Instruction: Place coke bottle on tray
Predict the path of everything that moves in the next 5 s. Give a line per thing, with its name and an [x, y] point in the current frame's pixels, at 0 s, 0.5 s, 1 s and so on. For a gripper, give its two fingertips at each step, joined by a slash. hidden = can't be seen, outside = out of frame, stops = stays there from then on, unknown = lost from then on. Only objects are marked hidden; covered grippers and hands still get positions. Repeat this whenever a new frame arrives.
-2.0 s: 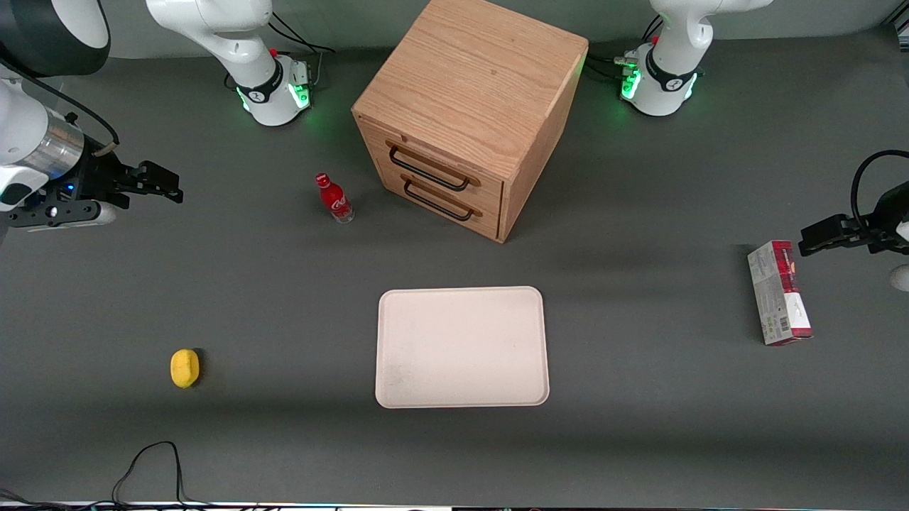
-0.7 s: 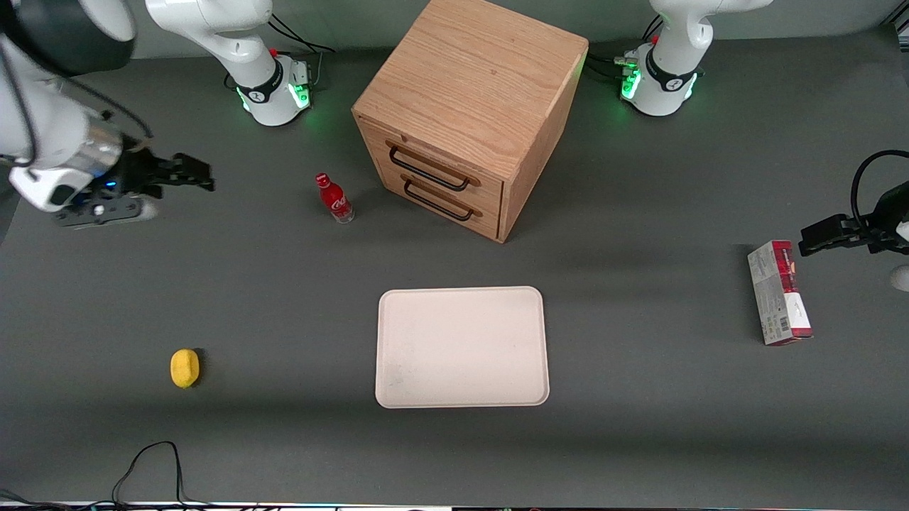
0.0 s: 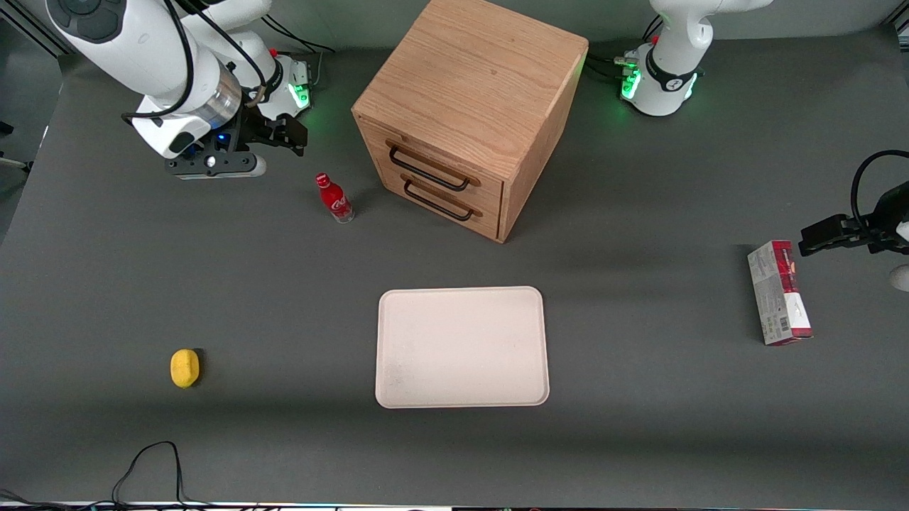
gripper: [250, 153]/[300, 151] [259, 148]/[306, 146] [289, 158]/[330, 155] [299, 172]/[338, 169] [309, 175]/[346, 173] [312, 177]/[344, 174] [329, 178]/[330, 178] [329, 178]/[330, 178] [315, 178]/[342, 176] [304, 181]/[342, 178] [295, 185]/[334, 182]

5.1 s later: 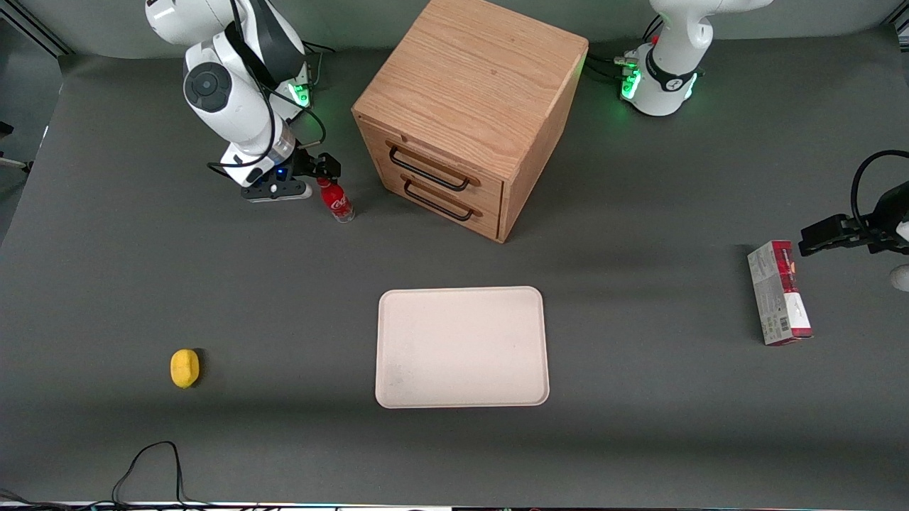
red coke bottle: [335, 199] [335, 199] [335, 199] [330, 201] [308, 210] [286, 220] [305, 260] [334, 309] [363, 356] [375, 361] [386, 366]
gripper: [296, 184]/[334, 181] [307, 180]/[344, 175] [307, 180]/[344, 176] [321, 181]/[335, 179] [319, 182]/[332, 181] [265, 194]/[280, 194] [240, 245]/[257, 246] [287, 308]/[303, 309] [342, 344]/[357, 345] [366, 347]/[380, 348] [368, 350]/[383, 351]

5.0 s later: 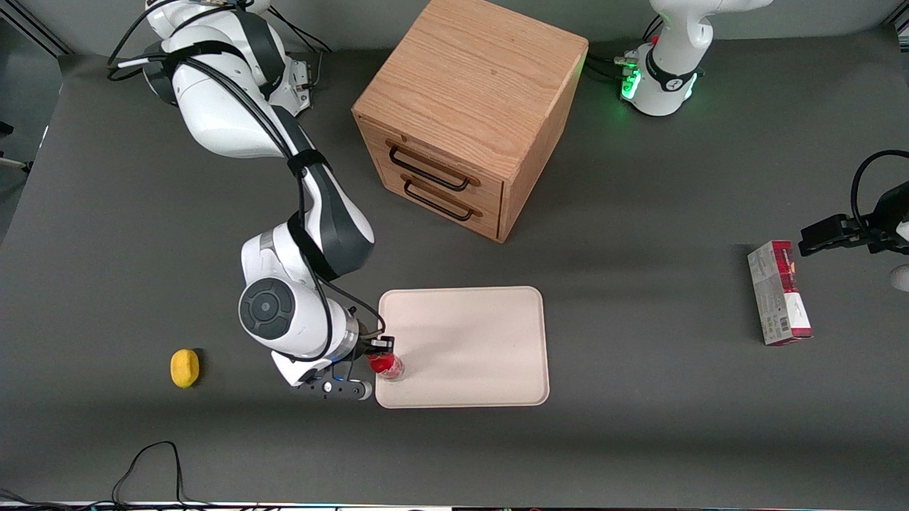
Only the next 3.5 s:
gripper: [368, 350]/[382, 351] [367, 352]/[390, 353] [355, 351]/[398, 354] [344, 331]/[389, 333] [268, 281]/[315, 279] [197, 246]/[244, 240] [185, 247]/[232, 242] [175, 243]/[221, 238]

